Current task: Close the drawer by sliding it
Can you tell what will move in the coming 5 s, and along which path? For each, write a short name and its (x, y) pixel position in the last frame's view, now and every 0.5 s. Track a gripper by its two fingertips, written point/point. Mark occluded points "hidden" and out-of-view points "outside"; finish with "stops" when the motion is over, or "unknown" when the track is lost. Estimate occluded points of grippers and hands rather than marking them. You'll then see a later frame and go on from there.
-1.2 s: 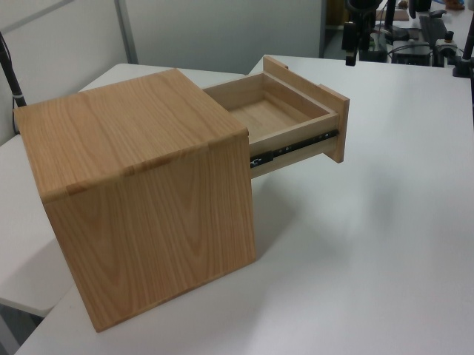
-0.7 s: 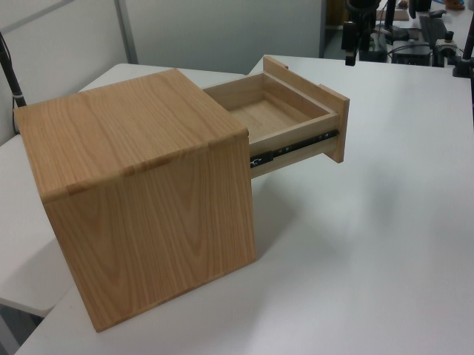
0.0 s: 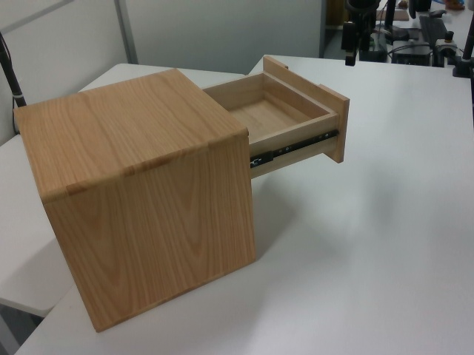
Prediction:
wooden drawer: (270, 120) (270, 120) (270, 120) (270, 120) (270, 120) (270, 120) (270, 120) (270, 120) (250, 126) (211, 138) (188, 145)
gripper: (364, 51)/(350, 65) (364, 51)/(350, 65) (364, 51)/(350, 65) (364, 51)/(350, 65) (363, 53)/(350, 67) (355, 61)/(351, 66) (351, 72)/(351, 73) (341, 102)/(341, 102) (308, 107)/(308, 108) (263, 124)/(263, 124) (229, 138)/(229, 138)

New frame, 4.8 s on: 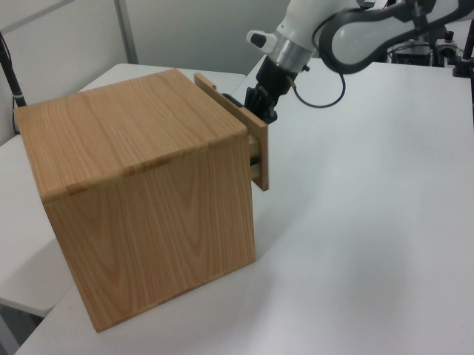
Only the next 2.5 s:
gripper: (243, 136)/(243, 137) (226, 139)/(226, 140) (226, 137)/(226, 138) (275, 116)/(275, 117) (347, 71)/(347, 71) (367, 54)/(367, 56)

